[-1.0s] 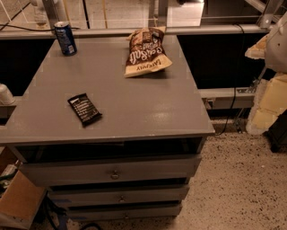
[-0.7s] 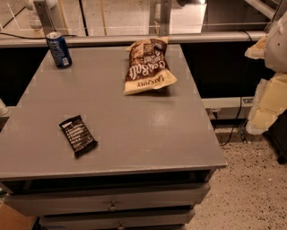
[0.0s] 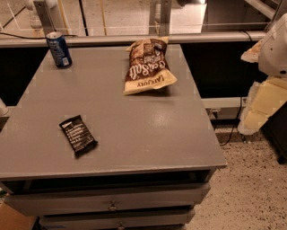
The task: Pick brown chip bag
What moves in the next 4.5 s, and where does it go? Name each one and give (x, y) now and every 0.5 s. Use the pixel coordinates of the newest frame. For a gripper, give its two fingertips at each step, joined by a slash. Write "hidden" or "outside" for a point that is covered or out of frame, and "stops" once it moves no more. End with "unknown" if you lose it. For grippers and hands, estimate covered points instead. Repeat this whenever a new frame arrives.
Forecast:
brown chip bag: (149, 67) (149, 67) (149, 67) (149, 67) (149, 67) (148, 65) (147, 64) (146, 62) (150, 60) (153, 58)
robot gripper with yellow fingers: (244, 132)/(242, 57) (214, 122)/(224, 60) (183, 105)/(204, 55) (162, 97)/(181, 53) (140, 89)/(159, 51) (139, 85)/(155, 52) (139, 80)/(152, 54) (139, 76)/(148, 60) (142, 71)/(148, 60) (146, 66)/(152, 57)

